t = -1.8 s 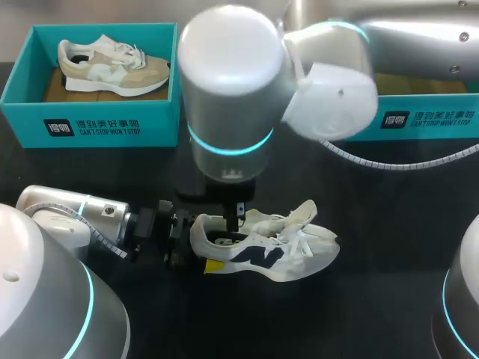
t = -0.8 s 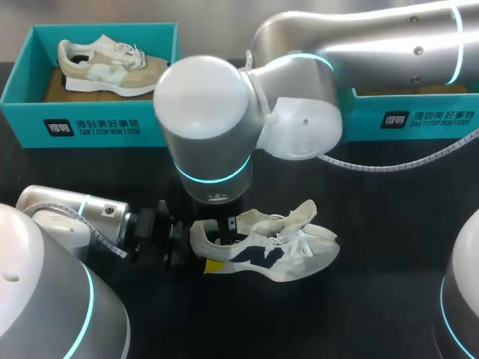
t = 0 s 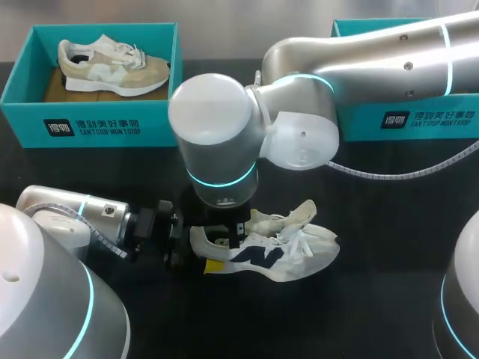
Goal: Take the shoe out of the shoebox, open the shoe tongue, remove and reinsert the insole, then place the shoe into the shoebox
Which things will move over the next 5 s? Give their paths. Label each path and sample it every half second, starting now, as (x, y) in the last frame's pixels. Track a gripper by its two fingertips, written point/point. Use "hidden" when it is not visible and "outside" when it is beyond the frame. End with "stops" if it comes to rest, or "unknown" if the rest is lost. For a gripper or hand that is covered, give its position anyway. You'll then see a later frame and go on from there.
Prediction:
robot's right gripper: (235, 229)/(235, 229) (242, 229)/(242, 229) (251, 233)/(251, 233) (256, 235)/(256, 229) (256, 239)/(257, 231) (255, 244)/(256, 238) (254, 247)/(254, 240) (253, 245)/(253, 245) (247, 245)/(247, 244) (250, 238)/(250, 238) (257, 227)/(257, 226)

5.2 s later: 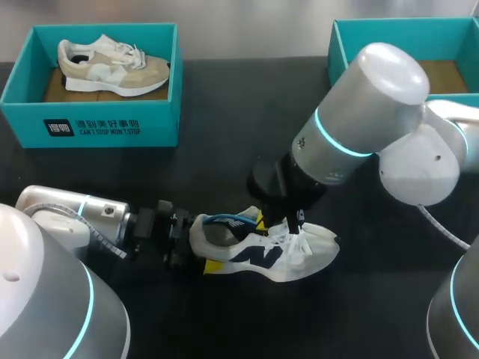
black insole with white logo: (259, 236) (255, 233) (251, 231) (247, 228) (240, 227) (236, 227) stops
robot's right gripper: (258, 224)/(258, 223) (260, 222)/(260, 222) (258, 221)/(258, 221) (243, 217)/(243, 217) (234, 214)/(233, 214) (231, 218)/(227, 213) (244, 216)/(230, 200) (234, 212)/(229, 203) (230, 213)/(228, 207) (224, 213)/(223, 208) (221, 221)/(221, 216)

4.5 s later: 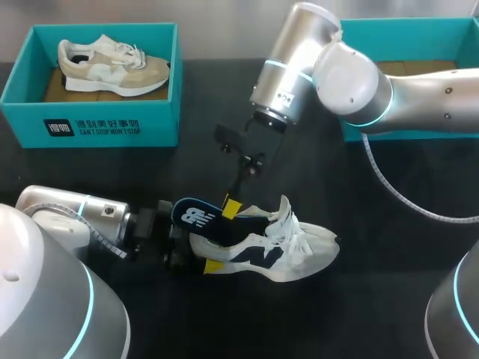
black insole with white logo: (235, 227) (235, 227) (235, 227) (235, 226) (231, 222) (224, 213) (211, 186) (205, 151) (201, 120) (218, 115) (221, 115)
robot's right gripper: (224, 213)/(223, 208) (221, 221)/(221, 216) (222, 225)/(220, 221) (218, 228)/(217, 226) (214, 220)/(214, 219) (216, 219)/(216, 219) (193, 180)/(193, 179) (189, 146)/(188, 145) (184, 112)/(184, 111) (202, 102)/(202, 101) (204, 105)/(204, 104)

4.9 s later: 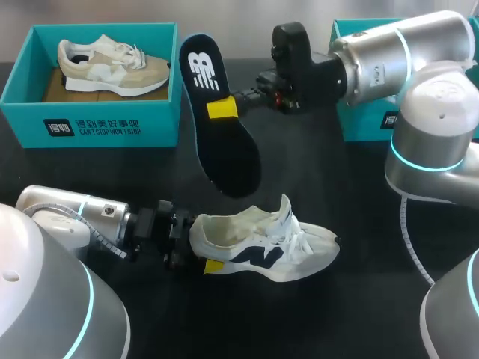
black insole with white logo: (221, 117) (222, 104) (245, 100) (258, 103) (275, 104) (291, 105) (304, 106) stops
robot's left gripper: (225, 228)/(221, 259) (225, 228)/(221, 259) (225, 228)/(221, 259) (225, 228)/(221, 259) (225, 228)/(221, 259) (225, 228)/(221, 259) (226, 229)/(222, 260) (223, 227)/(217, 261) (212, 227)/(206, 260) (198, 226)/(193, 258) (189, 226)/(182, 257)
robot's right gripper: (204, 105)/(204, 104) (205, 86)/(205, 86) (233, 78)/(233, 78) (247, 81)/(247, 81) (279, 76)/(278, 76) (289, 83)/(289, 83) (291, 87)/(290, 87) stops

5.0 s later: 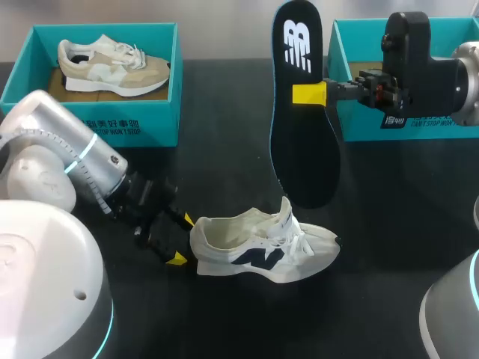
white sneaker with navy logo: (264, 247) (264, 247) (264, 247) (264, 247) (264, 247) (264, 247) (264, 247) (260, 246) (253, 244) (247, 242) (238, 238)
robot's left gripper: (189, 226)/(182, 257) (182, 223)/(174, 256) (180, 217)/(170, 252) (181, 213)/(176, 250) (200, 189)/(196, 226) (224, 183)/(219, 221) (233, 192)/(230, 228) (245, 207)/(244, 233) (245, 225)/(245, 226) (239, 221)/(238, 222) (228, 206)/(226, 207)

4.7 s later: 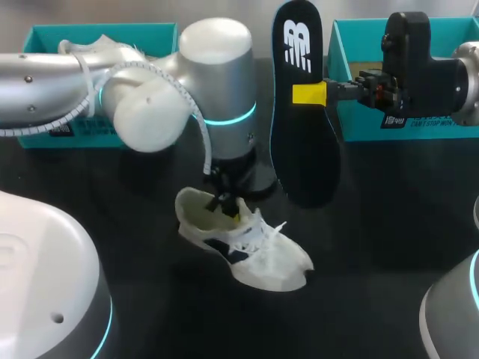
white sneaker with navy logo: (244, 241) (234, 237) (226, 234) (223, 235) (227, 240) (229, 245) (232, 250) (232, 253) (233, 255) stops
robot's left gripper: (235, 214)/(234, 215) (225, 206)/(223, 207) (229, 203)/(227, 204) (237, 211)/(235, 211) (241, 217)/(239, 217) (247, 227)/(245, 227) (245, 227)/(243, 227) (243, 235)/(241, 235) (249, 236)/(247, 236) (274, 226)/(241, 228) (277, 185)/(236, 196)

